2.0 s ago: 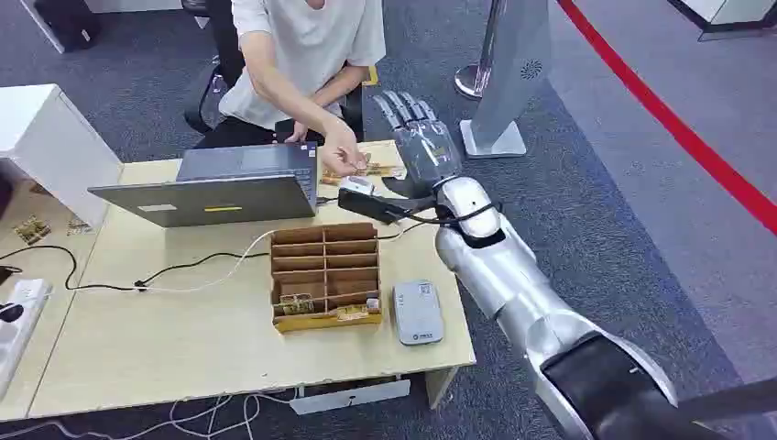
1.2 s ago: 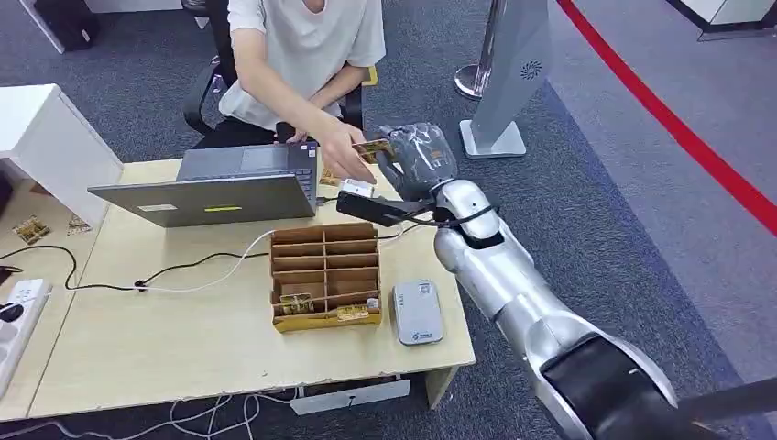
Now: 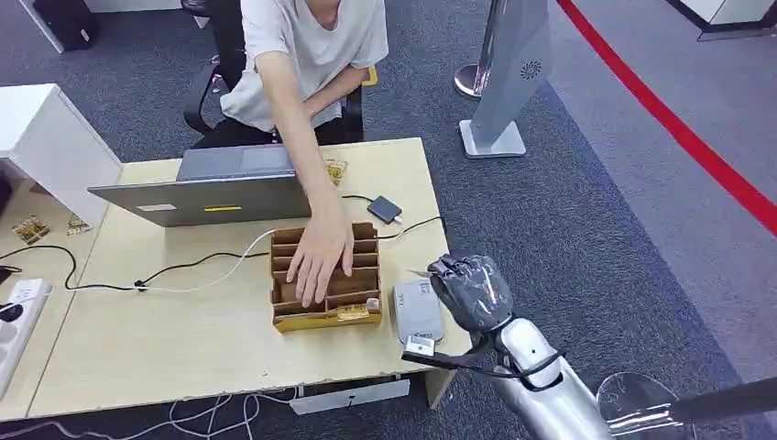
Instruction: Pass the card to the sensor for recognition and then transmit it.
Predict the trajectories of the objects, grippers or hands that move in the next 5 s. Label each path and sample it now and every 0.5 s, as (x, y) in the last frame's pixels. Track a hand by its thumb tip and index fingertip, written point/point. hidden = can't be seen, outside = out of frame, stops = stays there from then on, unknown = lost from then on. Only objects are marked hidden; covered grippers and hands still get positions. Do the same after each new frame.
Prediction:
yellow printed card: (430, 275) (433, 290) (424, 310) (397, 221) (370, 132) (354, 135) (341, 143) (336, 161) hidden hidden hidden
five-fingered robot hand: (432, 281)/(430, 267) (435, 297)/(429, 284) (425, 316)/(420, 304) (402, 229)/(399, 215) (380, 142)/(379, 125) (361, 141)/(350, 123) (351, 170)/(334, 142) (353, 247)/(338, 192) (366, 333)/(347, 276) (361, 365)/(341, 308) (339, 355)/(322, 290)
human hand on the left: (348, 273)/(321, 301) (340, 111)/(352, 125) (205, 142)/(195, 147) (237, 119)/(236, 127) (270, 95)/(276, 107) (304, 107)/(309, 123) (328, 126)/(330, 144) (335, 156)/(332, 173) (347, 168)/(341, 182) stops

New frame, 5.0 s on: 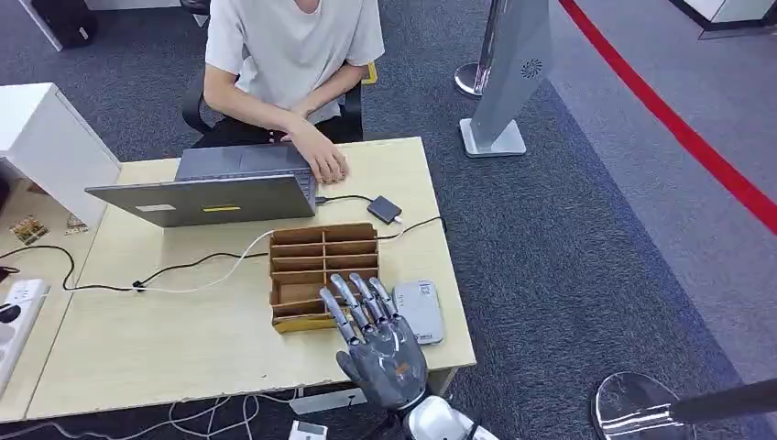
five-fingered robot hand: (339, 355)/(322, 290) (341, 370)/(318, 308) (345, 365)/(324, 304) (340, 358)/(319, 296) (335, 351)/(314, 288) (342, 341)/(324, 275) (356, 336)/(342, 273) (359, 336)/(346, 273) (355, 339)/(341, 275) (350, 345)/(336, 280) (345, 352)/(331, 288)
human hand on the left: (346, 167)/(340, 181) (351, 165)/(344, 177) (254, 123)/(254, 132) (231, 136)/(227, 146) (208, 149)/(200, 159) (199, 154)/(189, 164) stops

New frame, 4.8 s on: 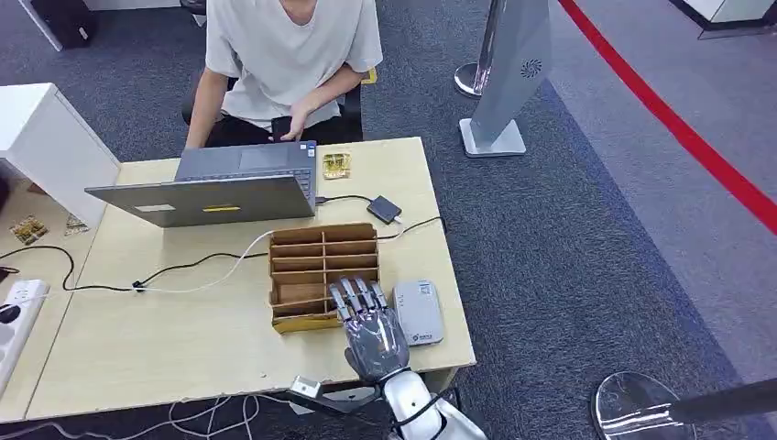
five-fingered robot hand: (346, 351)/(333, 287) (342, 352)/(328, 289) (345, 351)/(332, 288) (351, 343)/(339, 289) (360, 326)/(352, 295) (366, 296)/(360, 279) (363, 242)/(357, 225) (343, 176)/(337, 161) (322, 145)/(315, 126) (335, 148)/(331, 105) (489, 150)/(492, 107)
human hand on the left: (199, 154)/(189, 164) (199, 154)/(189, 164) (199, 154)/(189, 164) (199, 154)/(189, 164) (199, 154)/(189, 164) (199, 154)/(189, 164) (214, 143)/(209, 155) (284, 104)/(294, 126) (323, 136)/(325, 156) (337, 141)/(334, 157) (351, 157)/(348, 173)

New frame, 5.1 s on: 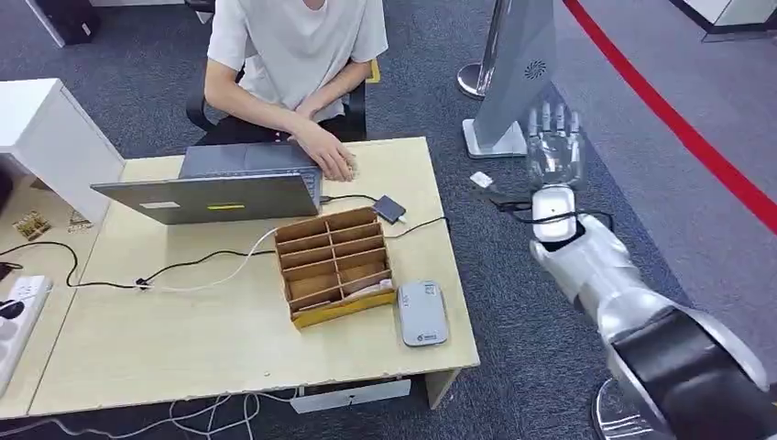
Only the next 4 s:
human hand on the left: (353, 160)/(351, 176) (355, 157)/(353, 175) (356, 154)/(354, 174) (317, 145)/(315, 161) (279, 136)/(275, 149) (256, 127)/(253, 138) (257, 119)/(259, 130) stops
human hand on the right: (288, 137)/(300, 140) (288, 138)/(300, 140) (288, 139)/(300, 141) (276, 138)/(290, 141) (263, 138)/(280, 142) (263, 134)/(277, 140) (280, 125)/(285, 135) (286, 135)/(297, 139) (285, 136)/(296, 140)

